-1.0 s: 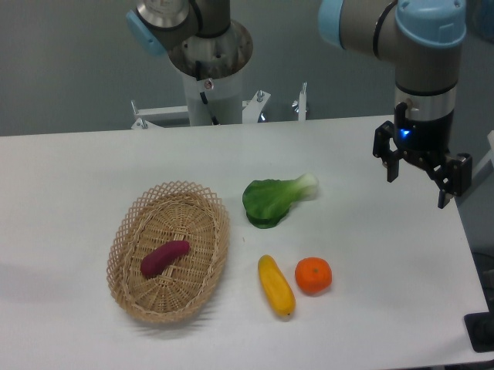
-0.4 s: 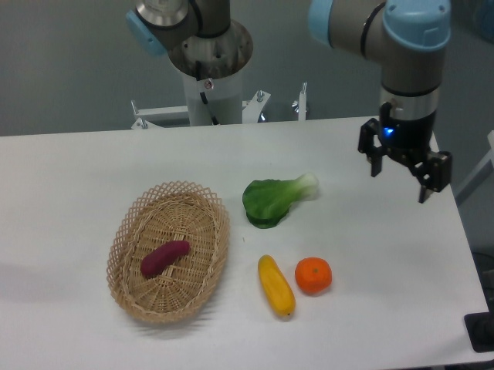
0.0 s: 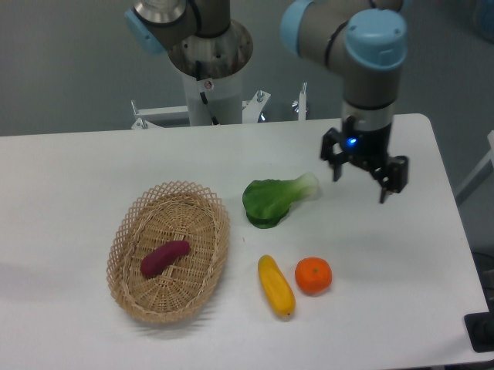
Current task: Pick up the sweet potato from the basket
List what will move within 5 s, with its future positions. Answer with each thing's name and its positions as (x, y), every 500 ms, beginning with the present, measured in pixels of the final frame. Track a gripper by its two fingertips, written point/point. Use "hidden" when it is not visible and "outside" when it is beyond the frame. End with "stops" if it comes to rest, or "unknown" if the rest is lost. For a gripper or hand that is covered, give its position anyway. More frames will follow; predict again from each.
purple sweet potato: (164, 257) (164, 257) (164, 257) (164, 257) (164, 257) (164, 258) (165, 259) (179, 265) (272, 266) (373, 244) (430, 218)
gripper: (387, 195)/(344, 176) (302, 231)/(258, 215) (213, 253)/(179, 229) (188, 264)/(159, 237) (183, 261)/(155, 234) (176, 269)/(148, 244) (169, 265)/(159, 257) (170, 273)/(162, 266) (257, 279)/(247, 272) (391, 245)/(378, 239) (442, 220)/(429, 214)

